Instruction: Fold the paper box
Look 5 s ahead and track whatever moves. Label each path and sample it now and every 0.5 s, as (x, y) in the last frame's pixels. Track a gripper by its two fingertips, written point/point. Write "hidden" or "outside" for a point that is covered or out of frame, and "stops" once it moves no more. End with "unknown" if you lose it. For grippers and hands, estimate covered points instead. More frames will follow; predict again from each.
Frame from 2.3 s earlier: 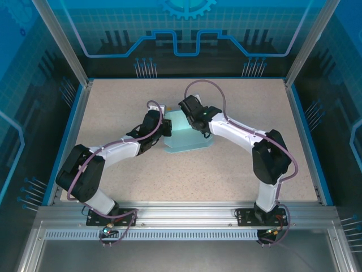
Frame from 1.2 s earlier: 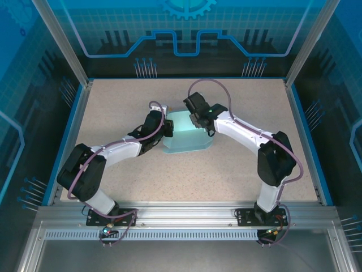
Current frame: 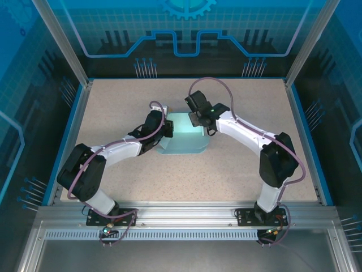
mint green paper box: (184, 134) (183, 134) (182, 134) (182, 134) (183, 134) (187, 136) (191, 136) (192, 136) (192, 136) (191, 137) (187, 138)
robot's left gripper: (169, 123)/(171, 123) (169, 123)/(171, 123) (169, 123)/(170, 123) (168, 125)/(169, 125) (172, 130)/(173, 130) (177, 131)/(178, 132) (180, 127)/(185, 130) (180, 116)/(189, 120) (157, 102)/(168, 103) (145, 114)/(157, 113) (142, 119)/(154, 117)
robot's right gripper: (196, 117)/(206, 113) (196, 124)/(207, 120) (198, 130)/(208, 127) (197, 120)/(210, 117) (214, 123)/(226, 121) (215, 128)/(227, 126) (218, 128)/(230, 127) (214, 129)/(226, 129) (203, 127)/(212, 128) (200, 129)/(209, 129) (195, 141)/(204, 142)

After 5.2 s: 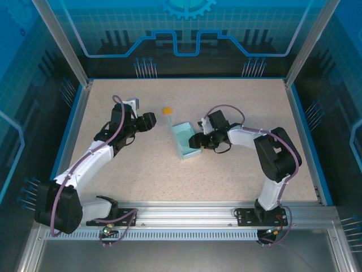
robot's left gripper: (140, 119)/(153, 117) (139, 122)/(152, 119) (136, 121)/(149, 119) (142, 126)/(154, 124) (161, 123)/(172, 123) (165, 127)/(171, 128) (169, 124)/(172, 126) (177, 121)/(178, 123) (182, 123)/(183, 124) stops
robot's right gripper: (190, 146)/(199, 146) (182, 148)/(193, 148) (186, 128)/(197, 124) (184, 122)/(191, 119) (183, 123)/(191, 120) (187, 124)/(195, 122) (193, 122)/(202, 119) (202, 129)/(211, 128) (211, 136)/(219, 137) (209, 137)/(215, 139) (207, 137)/(211, 139)

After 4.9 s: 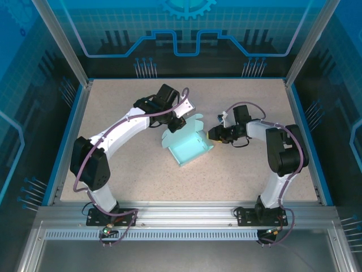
robot's right gripper: (207, 137)/(212, 139) (207, 138)/(212, 140) (204, 139)/(209, 141) (203, 141)/(206, 142) (200, 143)/(203, 143) (198, 145)/(201, 145) (201, 145)/(203, 144) (203, 143)/(204, 143) (203, 143)/(204, 142) (203, 145)/(208, 144) (205, 142)/(211, 140)

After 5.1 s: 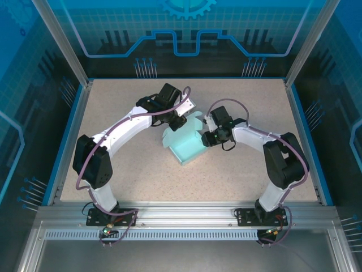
mint green paper box: (187, 138) (186, 138) (186, 137) (186, 136) (185, 136) (184, 135) (182, 134) (183, 135) (184, 137) (193, 132) (203, 127)
robot's left gripper: (183, 121)/(183, 122) (183, 121)/(184, 122) (182, 121)/(183, 122) (182, 120)/(183, 121) (182, 119)/(183, 121) (181, 119)/(182, 120) (179, 117)/(180, 118) (182, 117)/(183, 119) (181, 116)/(185, 120) (180, 105)/(189, 114) (173, 104)/(184, 111)
robot's right gripper: (205, 142)/(210, 140) (205, 142)/(206, 141) (203, 141)/(204, 141) (205, 140)/(206, 140) (204, 142)/(205, 141) (201, 139)/(202, 139) (202, 139)/(202, 139) (203, 142)/(204, 142) (204, 143)/(204, 143) (214, 142)/(215, 142) (227, 137)/(228, 137)

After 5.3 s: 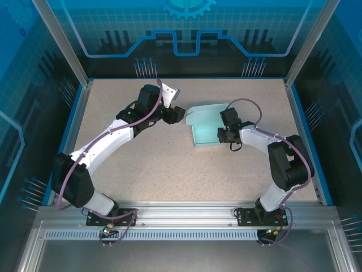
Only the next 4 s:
robot's left gripper: (171, 104)/(183, 110) (152, 105)/(164, 106) (152, 107)/(163, 106) (156, 109)/(167, 107) (160, 111)/(171, 109) (165, 111)/(176, 110) (166, 112)/(177, 112) (166, 112)/(176, 112) (166, 112)/(174, 113)
robot's right gripper: (223, 136)/(227, 136) (214, 135)/(221, 135) (216, 128)/(227, 127) (215, 128)/(226, 127) (215, 129)/(225, 128) stops

